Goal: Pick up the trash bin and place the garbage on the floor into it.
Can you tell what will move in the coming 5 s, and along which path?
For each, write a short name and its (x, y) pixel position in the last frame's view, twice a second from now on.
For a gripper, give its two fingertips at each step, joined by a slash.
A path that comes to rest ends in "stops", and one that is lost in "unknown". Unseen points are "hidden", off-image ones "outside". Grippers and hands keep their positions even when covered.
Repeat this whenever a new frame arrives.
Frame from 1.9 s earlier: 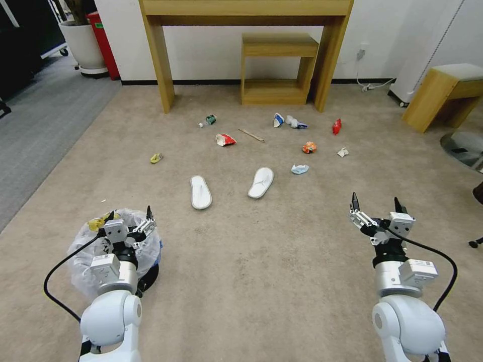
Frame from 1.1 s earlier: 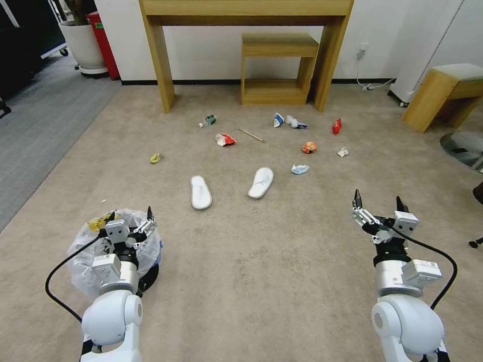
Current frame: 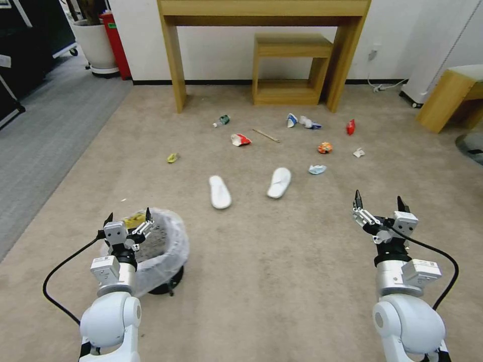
trash bin with plastic liner: (147, 253) (189, 253) (187, 253) (186, 255) (185, 269) stops
white slipper: (220, 192) (248, 192) (246, 192) (246, 193) (246, 200) stops
robot's left gripper: (114, 217)/(150, 211) (114, 217)/(150, 211) (116, 225)/(151, 218) (112, 227)/(147, 220) (112, 227)/(147, 220) (115, 228)/(150, 220) (117, 230)/(152, 222) (143, 244)/(174, 236) (132, 261)/(163, 256) (136, 265)/(166, 261) (133, 266)/(162, 264)
robot's right gripper: (399, 199)/(358, 192) (399, 198)/(358, 192) (411, 193)/(367, 187) (406, 195)/(363, 189) (410, 194)/(366, 188) (408, 195)/(366, 188) (408, 197)/(366, 190) (412, 195)/(369, 189) (411, 197)/(368, 190) (408, 198)/(366, 191) (406, 200)/(364, 192)

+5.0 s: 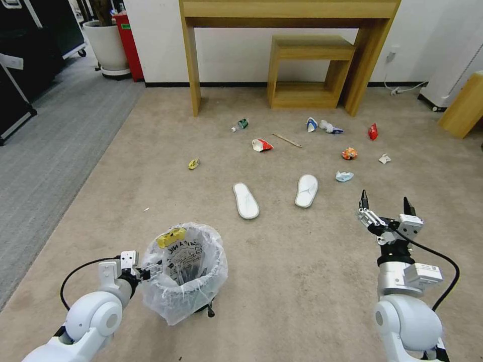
trash bin with plastic liner: (184, 272) (184, 271) (183, 276) (180, 274) (178, 271) (176, 270) (174, 271) (172, 271) (170, 271) stops
white slipper: (246, 201) (246, 201) (246, 201) (246, 201) (246, 201) (246, 201) (246, 201) (246, 201) (246, 204) (246, 212) (247, 225)
robot's left gripper: (133, 266)/(162, 264) (139, 268)/(163, 265) (148, 273)/(156, 272) (156, 270)/(157, 270) (150, 262)/(150, 262) (142, 256)/(143, 255) (143, 256)/(143, 256) (141, 258)/(141, 258) stops

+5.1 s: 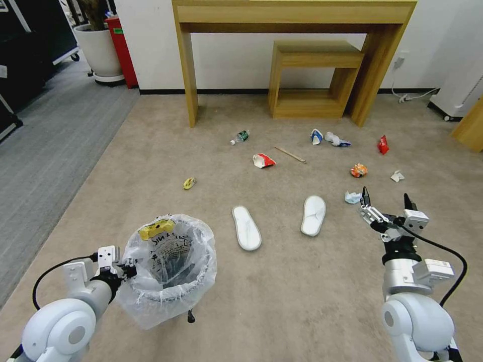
white slipper: (247, 228) (248, 245) (249, 266) (250, 285) stops
robot's right gripper: (406, 196)/(365, 189) (404, 196)/(364, 190) (405, 196)/(364, 190) (406, 194)/(365, 188) (384, 208)/(348, 199) (340, 259)/(311, 249) (310, 289)/(282, 286) (296, 279)/(270, 281) (283, 286)/(258, 289) (270, 287)/(245, 291) (261, 286)/(244, 290)

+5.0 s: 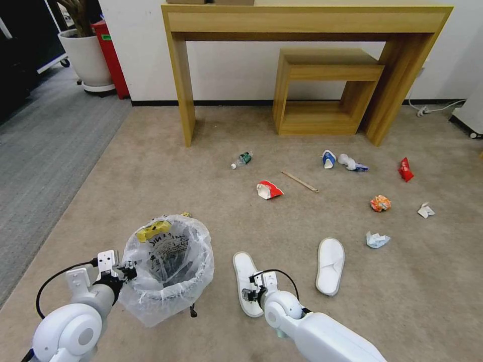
trash bin with plastic liner: (167, 269) (170, 269) (175, 267) (173, 266) (177, 266) stops
white slipper: (250, 285) (249, 285) (251, 287) (264, 273) (274, 212) (232, 166) (188, 183) (161, 212) (151, 234) (156, 244) (176, 262)
robot's left gripper: (136, 259)/(136, 259) (139, 258)/(140, 258) (144, 256)/(145, 256) (143, 255)/(143, 255) (147, 255)/(147, 255) stops
robot's right gripper: (261, 286)/(244, 290) (257, 289)/(251, 290) (257, 292)/(255, 293) (271, 277)/(271, 277) (279, 219)/(279, 219) (245, 184)/(245, 184) (205, 204)/(204, 204) (179, 230)/(179, 230) (168, 245)/(168, 245) (168, 249)/(168, 250) (181, 242)/(172, 257)

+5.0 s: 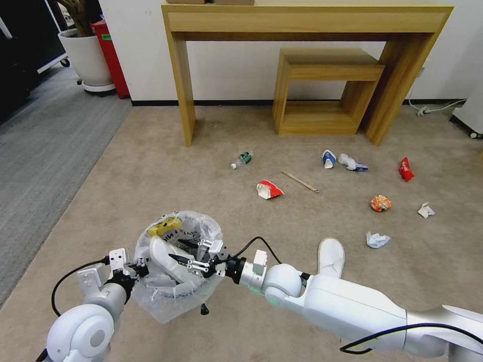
trash bin with plastic liner: (178, 266) (178, 267) (177, 269) (177, 271) (177, 276) (181, 288) (183, 297) (180, 303) (178, 307) (174, 304) (172, 299)
white slipper: (176, 262) (173, 262) (172, 264) (171, 265) (171, 270) (175, 281) (177, 289) (176, 296) (174, 299) (171, 297) (168, 292)
robot's left gripper: (148, 255)/(148, 255) (147, 256)/(148, 256) (145, 257)/(146, 257) (146, 258)/(147, 258) (146, 263)/(146, 263) (150, 275)/(150, 275) (151, 284)/(152, 284) (150, 286)/(150, 286) (150, 290)/(150, 290) (145, 289)/(145, 288) (143, 284)/(143, 284)
robot's right gripper: (181, 242)/(172, 257) (195, 214)/(175, 239) (264, 152)/(238, 161) (349, 146)/(319, 147) (374, 155)/(341, 154) (377, 159)/(343, 157) (371, 166)/(338, 165) (370, 176)/(338, 174) (373, 182)/(340, 180) (367, 191)/(335, 190) (363, 193)/(331, 193)

